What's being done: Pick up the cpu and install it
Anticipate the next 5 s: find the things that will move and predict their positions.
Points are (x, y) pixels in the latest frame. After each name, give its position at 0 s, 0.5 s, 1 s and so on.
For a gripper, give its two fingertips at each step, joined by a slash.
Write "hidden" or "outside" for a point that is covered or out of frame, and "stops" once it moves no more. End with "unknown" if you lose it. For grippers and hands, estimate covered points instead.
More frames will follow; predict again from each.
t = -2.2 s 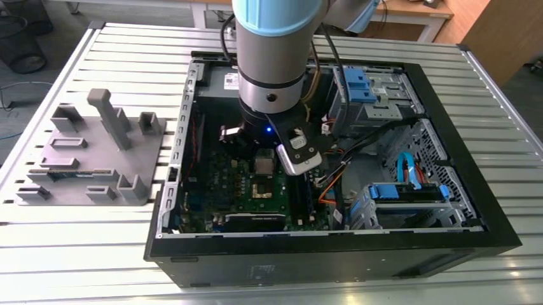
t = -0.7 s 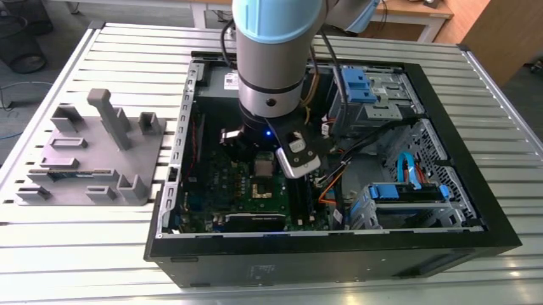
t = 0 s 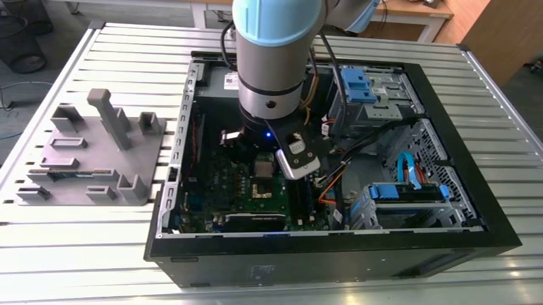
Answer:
square silver CPU: (264, 169) (264, 170) (264, 171) (263, 173) (263, 175) (263, 177) (263, 179) (263, 181) stops
gripper: (282, 183)/(260, 183) (282, 183)/(260, 184) (282, 184)/(260, 185) (282, 186)/(260, 187) (282, 189)/(260, 189) (282, 191)/(260, 192) (282, 194)/(260, 195) (282, 196)/(260, 197) stops

